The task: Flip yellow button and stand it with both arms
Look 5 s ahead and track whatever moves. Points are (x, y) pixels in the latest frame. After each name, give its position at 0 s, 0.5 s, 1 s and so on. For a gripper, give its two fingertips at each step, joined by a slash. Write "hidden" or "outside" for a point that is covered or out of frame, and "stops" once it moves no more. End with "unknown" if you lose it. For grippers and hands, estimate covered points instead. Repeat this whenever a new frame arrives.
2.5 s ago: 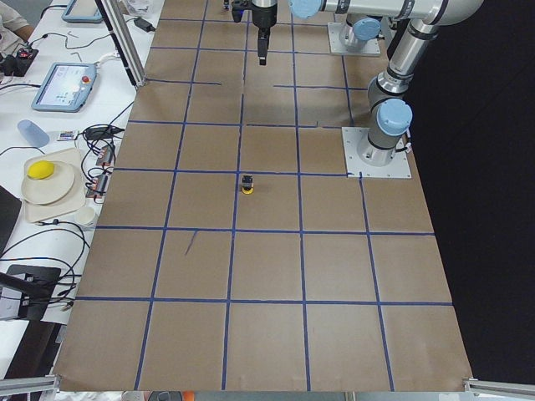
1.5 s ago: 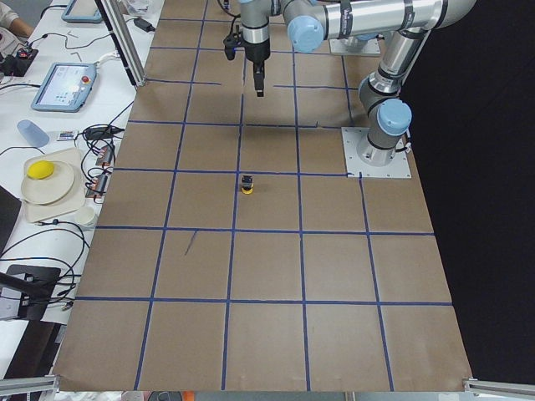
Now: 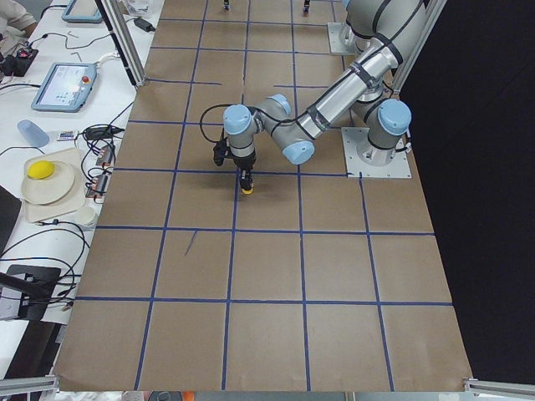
yellow push button with black body: (247, 185) (245, 170) (242, 157) hidden (255, 27) hidden hidden hidden hidden hidden hidden
black two-finger gripper: (247, 186)/(247, 181) (244, 172)/(244, 167) (243, 154)/(243, 150) (244, 98)/(244, 96) (252, 47)/(252, 49) outside outside outside outside outside outside

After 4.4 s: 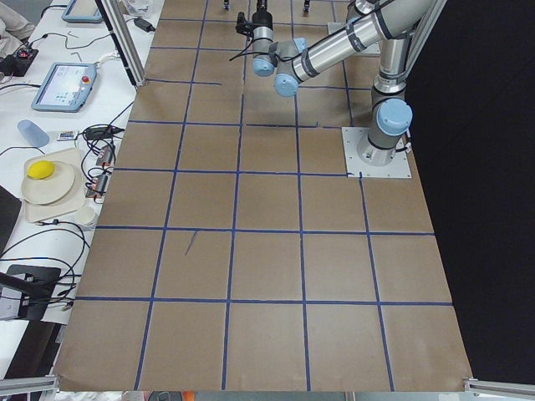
black two-finger gripper: outside outside outside outside outside outside (237, 33)/(242, 30) (246, 42)/(249, 38) (255, 50)/(257, 45) (261, 55)/(261, 50) (262, 56)/(263, 51)

